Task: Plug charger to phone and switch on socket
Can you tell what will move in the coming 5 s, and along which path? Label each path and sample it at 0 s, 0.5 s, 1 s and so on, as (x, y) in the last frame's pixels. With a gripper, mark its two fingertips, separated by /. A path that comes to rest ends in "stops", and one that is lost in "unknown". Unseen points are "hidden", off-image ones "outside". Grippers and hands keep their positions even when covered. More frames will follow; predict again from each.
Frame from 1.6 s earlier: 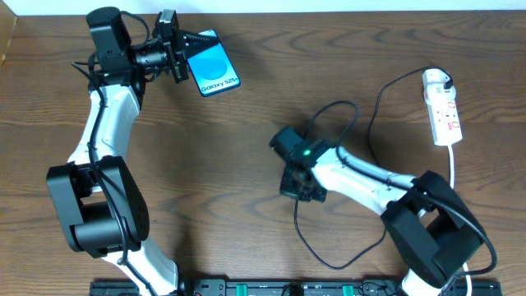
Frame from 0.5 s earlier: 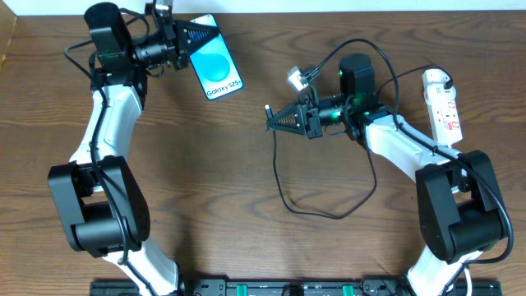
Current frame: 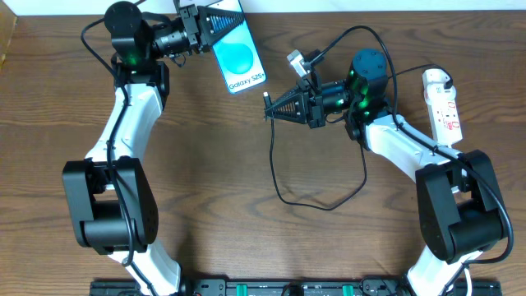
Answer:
Galaxy smartphone with blue screen: (235, 45) (241, 45) (248, 45) (252, 47) stops
robot's left gripper: (241, 17)/(241, 17) (242, 13)/(242, 13) (256, 16)/(256, 16) (260, 19)/(261, 19) (262, 19)/(263, 19) stops

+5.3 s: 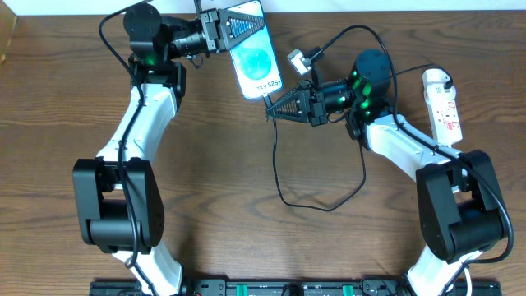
Galaxy smartphone with blue screen: (254, 49) (256, 47) (255, 49) (240, 53) (236, 57) (243, 71) (269, 115) (289, 142) (298, 143) (297, 145) (296, 148)
black charging cable: (344, 141) (343, 141) (343, 141) (335, 141) (333, 142) (335, 147) (349, 164) (357, 175) (363, 176) stops
robot's left gripper: (264, 23)/(264, 23) (266, 23)/(266, 23) (267, 27)/(267, 27) (254, 30)/(254, 30) (246, 29)/(246, 29) (251, 43)/(251, 42) (278, 104)/(278, 103) (304, 125)/(305, 125) (307, 128)/(308, 128) (303, 128)/(304, 128) (303, 132)/(304, 132)
robot's right gripper: (269, 113)/(269, 113) (268, 110)/(268, 110) (268, 111)/(267, 108) (273, 113)/(268, 99) (288, 105)/(304, 117) (330, 98)/(360, 111) (350, 88)/(386, 99) stops

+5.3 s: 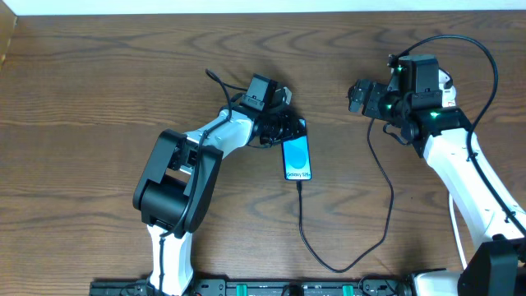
robot's left gripper: (298, 135)/(306, 133) (296, 134)/(313, 130) (286, 130)/(312, 125) (271, 121)/(298, 117) (187, 104)/(219, 95) (153, 104)/(191, 94) stops
robot's right gripper: (351, 91)/(387, 101) (351, 91)/(387, 101) (351, 92)/(387, 101) (351, 92)/(387, 102) (351, 92)/(387, 102) (351, 92)/(387, 102) (357, 100)/(394, 106) (445, 69)/(490, 79) (458, 90)/(498, 98) (438, 106)/(471, 113) (436, 97)/(467, 102)

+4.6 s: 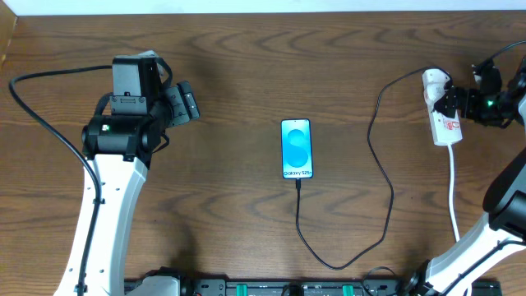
robot's right gripper: (437, 104)/(469, 111) (436, 95)/(467, 100) (431, 98)/(460, 105) (427, 97)/(456, 103) (420, 97)/(450, 103) (420, 95)/(450, 103) stops

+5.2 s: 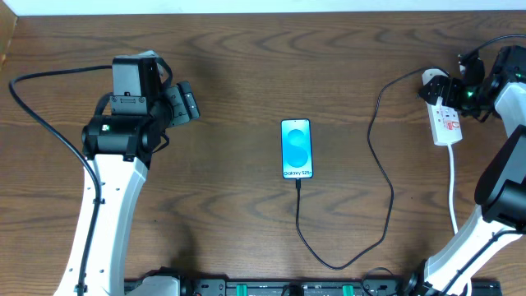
robot's left gripper: (152, 105)/(190, 95) (152, 105)/(190, 95) (152, 105)/(190, 95) (152, 105)/(190, 95) (152, 105)/(190, 95) (152, 110)/(190, 101) (144, 130)/(183, 121) (134, 149)/(174, 143) (130, 163)/(167, 155) (139, 171)/(175, 163) (140, 171)/(177, 164)
robot's right gripper: (420, 91)/(449, 100) (419, 92)/(448, 102) (414, 105)/(446, 119) (455, 77)/(498, 93) stops

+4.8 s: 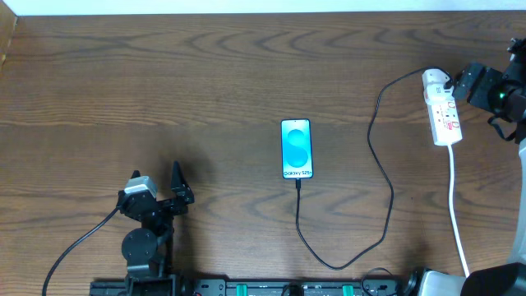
robot's right gripper: (458, 77)/(501, 94) (458, 77)/(501, 94) (458, 77)/(501, 94) (463, 81)/(507, 98) (431, 138)/(472, 150) (423, 161)/(463, 172) (405, 164)/(451, 165) (396, 166)/(443, 163) stops

